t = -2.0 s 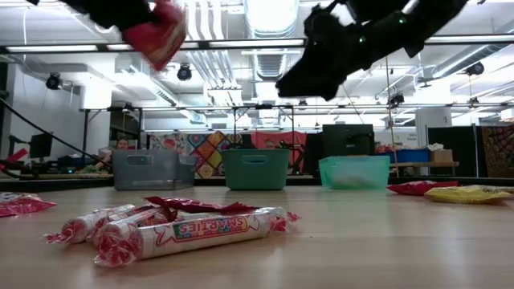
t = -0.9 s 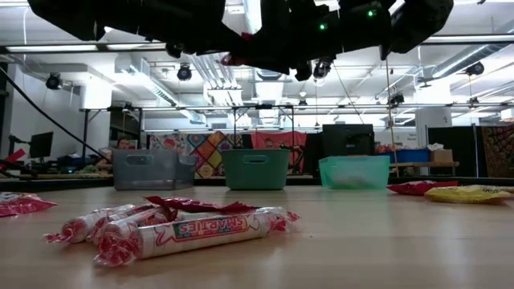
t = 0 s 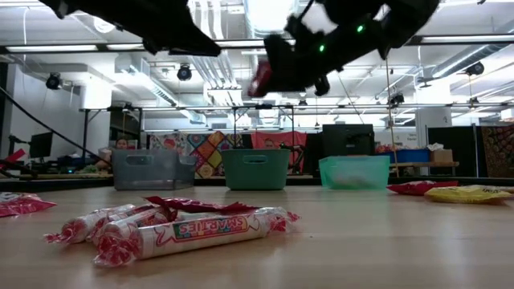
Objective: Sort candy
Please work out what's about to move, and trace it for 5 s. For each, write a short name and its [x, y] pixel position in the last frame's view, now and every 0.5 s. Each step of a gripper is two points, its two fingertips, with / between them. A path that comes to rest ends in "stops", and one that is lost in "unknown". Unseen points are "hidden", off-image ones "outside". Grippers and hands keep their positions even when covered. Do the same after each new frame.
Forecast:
red candy packet: [261, 78] [260, 133] hidden hidden hidden hidden hidden hidden hidden hidden hidden
Smarties candy roll: hidden hidden hidden hidden hidden hidden hidden [126, 109] [159, 124] [160, 158] hidden
robot's left gripper: [217, 52]/[218, 51] [177, 71]/[178, 69] [149, 97]/[148, 95] [57, 140]/[41, 131] outside outside outside [96, 121]/[96, 121] [165, 121]/[165, 121] [158, 164]/[159, 164] [157, 150]/[160, 150]
robot's right gripper: [264, 91]/[264, 91] [265, 137]/[265, 137] [262, 143]/[269, 147] [253, 115]/[260, 120] [253, 112]/[258, 119] [253, 112]/[258, 119] [257, 113]/[261, 119] [282, 108]/[283, 114] [289, 113]/[292, 120] [288, 114]/[291, 121] [292, 117]/[297, 126]

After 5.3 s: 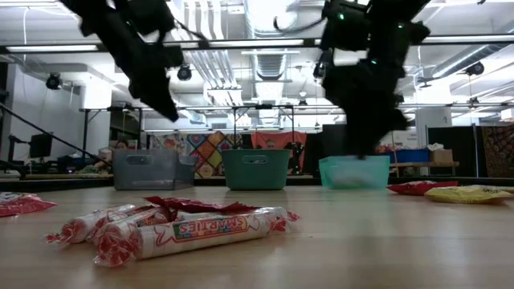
red candy packet: [422, 188] [422, 188] [415, 187] [379, 168] [328, 141] [284, 125] [258, 116] hidden hidden hidden hidden
robot's left gripper: [174, 119]/[175, 118] [170, 92]/[168, 88] [172, 93]/[170, 89] [173, 94]/[171, 91] [172, 95]/[171, 91] [166, 101]/[165, 95] [160, 105]/[158, 98] [160, 105]/[158, 98] [125, 121]/[121, 112] [123, 124]/[120, 115] [151, 95]/[147, 87]
robot's right gripper: [349, 151]/[359, 157] [404, 168]/[416, 165] [401, 194]/[410, 190] [394, 181]/[395, 181] [314, 124]/[314, 124] [272, 102]/[273, 102] [256, 124]/[256, 124] [252, 140]/[257, 142] [251, 116]/[257, 122] [315, 123]/[319, 134] [378, 135]/[381, 142]

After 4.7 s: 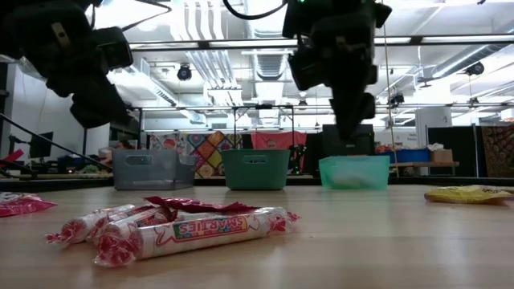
yellow Starburst packet: [467, 194] [467, 194] [467, 194] [465, 194] [455, 193] [345, 107] [282, 32] [259, 9] [248, 24] [248, 54] [249, 84]
robot's left gripper: [127, 120]/[123, 111] [162, 83]/[158, 76] [174, 55]/[169, 49] [183, 39]/[180, 34] [192, 52]/[191, 48] [194, 14]/[186, 5] [213, 8]/outside [244, 4]/outside [231, 9]/[230, 8] [213, 83]/[212, 83] [224, 92]/[224, 92]
robot's right gripper: [342, 128]/[345, 139] [406, 138]/[409, 143] [456, 154]/[458, 153] [453, 196]/[457, 193] [445, 209]/[446, 207] [338, 127]/[338, 128] outside outside outside [250, 77]/[252, 88] [244, 73]/[252, 87]

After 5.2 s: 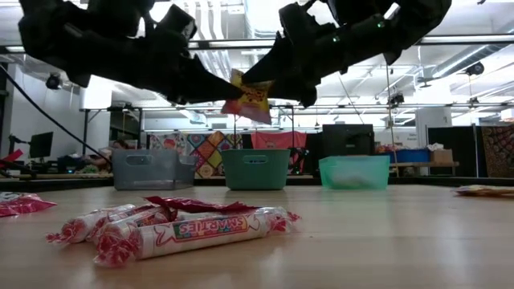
yellow Starburst packet: [249, 96] [250, 94] [277, 103] [338, 135] [349, 166] hidden hidden hidden hidden hidden hidden
robot's left gripper: [239, 93]/[239, 93] [237, 90]/[237, 90] [229, 96]/[229, 95] [213, 65]/[212, 62] [190, 73]/[190, 71] [183, 92]/[182, 90] [168, 103]/[167, 99] [132, 139]/[132, 134] [1, 175]/[1, 175] outside outside
robot's right gripper: [245, 82]/[252, 94] [249, 90]/[250, 93] [262, 89]/[262, 89] [347, 130]/[347, 130] [342, 155]/[344, 156] [335, 141]/[345, 143] [317, 119]/[324, 123] [352, 120]/[355, 128] [385, 117]/[384, 129] [397, 115]/[393, 128] [397, 116]/[393, 129]

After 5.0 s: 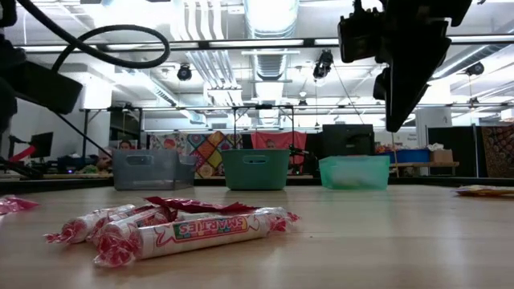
red candy packet: [10, 205] [14, 202] [115, 129] [219, 135] [254, 187] [254, 187] [254, 187] [253, 187] [252, 187] [254, 180] [259, 162]
robot's left gripper: outside outside [128, 100]/[128, 100] [232, 97]/[232, 97] [251, 106]/[251, 106] [241, 88]/[241, 88] [217, 50]/[217, 50] [210, 50]/[210, 50] [211, 50]/[211, 50] [211, 52]/[211, 52] [209, 59]/[209, 59]
robot's right gripper: [397, 116]/[393, 129] [396, 122]/[392, 133] [358, 118]/[352, 130] [330, 101]/[327, 110] [330, 98]/[328, 106] [297, 133]/[306, 140] [285, 159]/[300, 163] [265, 168]/[280, 171] [261, 185]/[276, 187] [265, 195]/[272, 195] [267, 164]/[268, 164]

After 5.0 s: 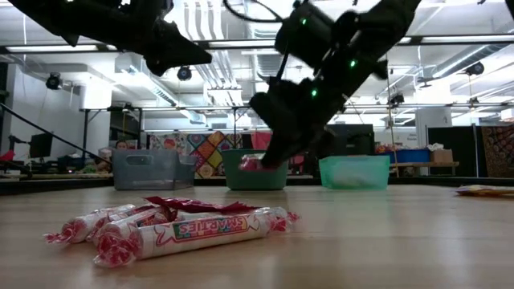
red candy packet: [259, 162] [254, 111] [267, 136] hidden hidden hidden hidden hidden hidden hidden hidden
robot's left gripper: [209, 59]/[209, 59] [199, 52]/[199, 52] [185, 65]/[185, 65] [187, 70]/[187, 70] [193, 54]/[193, 54] [154, 109]/[151, 103] [123, 158]/[131, 145] [123, 182]/[133, 170] [104, 211]/[113, 203] [88, 173]/[95, 165] [108, 204]/[119, 199]
robot's right gripper: [267, 164]/[268, 164] [263, 100]/[264, 100] [270, 142]/[271, 143] [273, 118]/[282, 120] [305, 53]/[307, 66] [348, 75]/[345, 91] [341, 71]/[338, 86] [342, 72]/[339, 86] [342, 71]/[339, 86] [340, 69]/[337, 85] [339, 67]/[336, 83]

